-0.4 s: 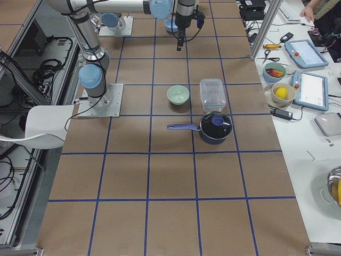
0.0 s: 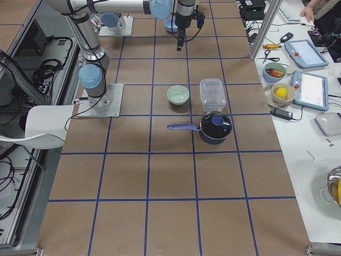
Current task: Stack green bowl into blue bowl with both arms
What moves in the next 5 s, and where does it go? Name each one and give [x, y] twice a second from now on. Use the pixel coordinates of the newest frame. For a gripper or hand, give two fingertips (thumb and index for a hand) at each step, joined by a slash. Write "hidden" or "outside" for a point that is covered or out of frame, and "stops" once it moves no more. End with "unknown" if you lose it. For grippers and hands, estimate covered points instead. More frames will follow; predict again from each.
green bowl: [178, 95] [178, 95] [178, 95] [178, 95] [178, 95] [178, 95] [178, 95] [178, 95] [178, 95] [181, 93] [186, 88]
blue bowl: [173, 25] [173, 25] [173, 25] [173, 25] [173, 25] [173, 25] [175, 25] [180, 34] [185, 44] [189, 50] [190, 54]
right gripper: [178, 51]/[180, 49] [178, 51]/[180, 49] [178, 51]/[180, 49] [179, 52]/[180, 49] [179, 53]/[181, 51] [181, 65]/[183, 63] [186, 96]/[188, 93] [184, 102]/[186, 99] [182, 105]/[183, 102] [182, 105]/[184, 102] [186, 99]/[187, 97]
left gripper: outside outside outside outside outside [171, 31]/[172, 29] [174, 31]/[175, 29] [180, 40]/[181, 38] [186, 49]/[187, 48] [191, 52]/[191, 50] [195, 50]/[194, 47]
human hand: [300, 15]/[309, 22] [300, 14]/[306, 21] [299, 14]/[303, 20] [298, 14]/[300, 18] [298, 15]/[296, 14] [298, 15]/[294, 12] stops

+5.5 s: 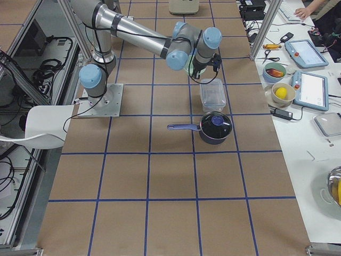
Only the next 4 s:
green bowl: [194, 66] [197, 49] [195, 48] [192, 50] [190, 52] stops
right gripper: [194, 77]/[195, 75] [196, 57]/[197, 55] [194, 55]/[195, 53] [191, 56]/[192, 54] [190, 56]/[191, 54] [191, 55]/[192, 52] [190, 53]/[191, 51] [185, 51]/[187, 48] [180, 48]/[182, 46]

